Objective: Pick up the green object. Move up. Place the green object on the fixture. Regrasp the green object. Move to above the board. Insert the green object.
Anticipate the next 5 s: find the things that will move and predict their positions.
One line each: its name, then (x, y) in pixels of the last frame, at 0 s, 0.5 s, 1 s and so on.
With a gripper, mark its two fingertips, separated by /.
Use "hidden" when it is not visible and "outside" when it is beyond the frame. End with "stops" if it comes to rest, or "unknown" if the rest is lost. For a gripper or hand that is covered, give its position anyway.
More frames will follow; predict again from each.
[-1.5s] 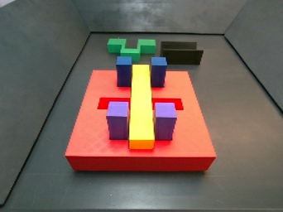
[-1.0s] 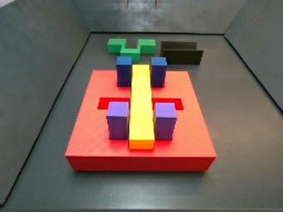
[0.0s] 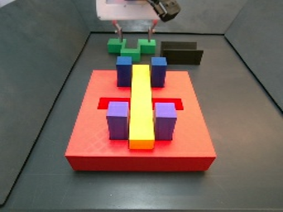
green bridge-shaped block: (131, 49) (131, 49) (131, 49) (131, 49) (131, 49) (129, 49) (129, 49) (129, 44) (129, 35) stops
gripper: (148, 41)/(122, 41) (144, 47)/(117, 48) (143, 49)/(117, 50) (142, 52)/(117, 53) (142, 55)/(117, 55) (134, 55)/(123, 55) (135, 55)/(123, 55) (135, 52)/(124, 53) (135, 40)/(123, 40) stops

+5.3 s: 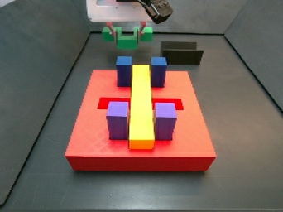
green bridge-shaped block: (127, 37) (127, 38) (133, 25) (141, 9) (152, 0) (163, 0) (172, 4) (179, 19) (185, 33) (190, 42) (190, 45)
gripper: (133, 42)/(121, 43) (133, 43)/(121, 43) (135, 36)/(123, 36) (148, 9)/(135, 8) outside outside outside (187, 9)/(173, 10) (196, 25)/(183, 26) (202, 38)/(189, 39) (201, 40)/(188, 41)

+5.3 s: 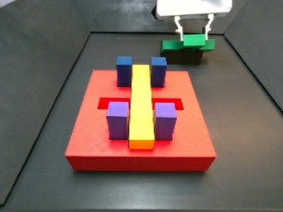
gripper: (200, 40)/(187, 41) (207, 39)/(179, 42) (206, 42)/(178, 44) (204, 46)/(176, 47) (202, 50)/(175, 51) (203, 48)/(176, 49) (215, 27)/(185, 28) (219, 17)/(186, 19) (226, 17)/(192, 21) (232, 15)/(199, 20) (230, 14)/(198, 18)

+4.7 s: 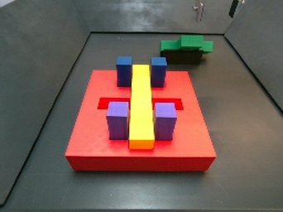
gripper: (232, 14)/(199, 19) (228, 16)/(197, 21) (224, 20)/(193, 24) (220, 25)/(189, 26) (213, 33)/(183, 32) (209, 42)/(181, 41) (207, 47)/(180, 46) (207, 44)/(180, 41) (198, 43)/(186, 42) stops

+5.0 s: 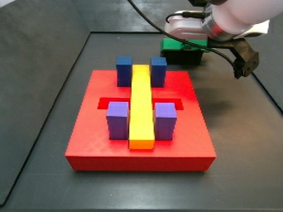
green bridge-shaped block: (189, 43) (195, 25) hidden hidden hidden (133, 0) (138, 0) (147, 0) (155, 0) (154, 21) (143, 41)
gripper: (200, 42)/(188, 41) (205, 25)/(192, 24) outside outside outside outside outside outside outside outside (153, 21)/(128, 23)

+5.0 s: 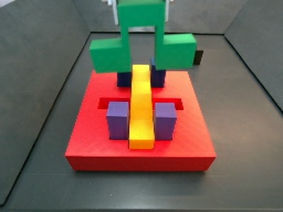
green bridge-shaped block: (143, 41) (138, 58) (133, 73) (132, 74) (135, 74) (139, 76) (141, 82) (140, 84) stops
gripper: (153, 21)/(128, 23) (146, 39)/(123, 41) (142, 55)/(119, 57) (141, 56)/(117, 58) (145, 55)/(122, 58) (150, 55)/(127, 58) (150, 65)/(128, 67) (150, 68)/(127, 70) stops

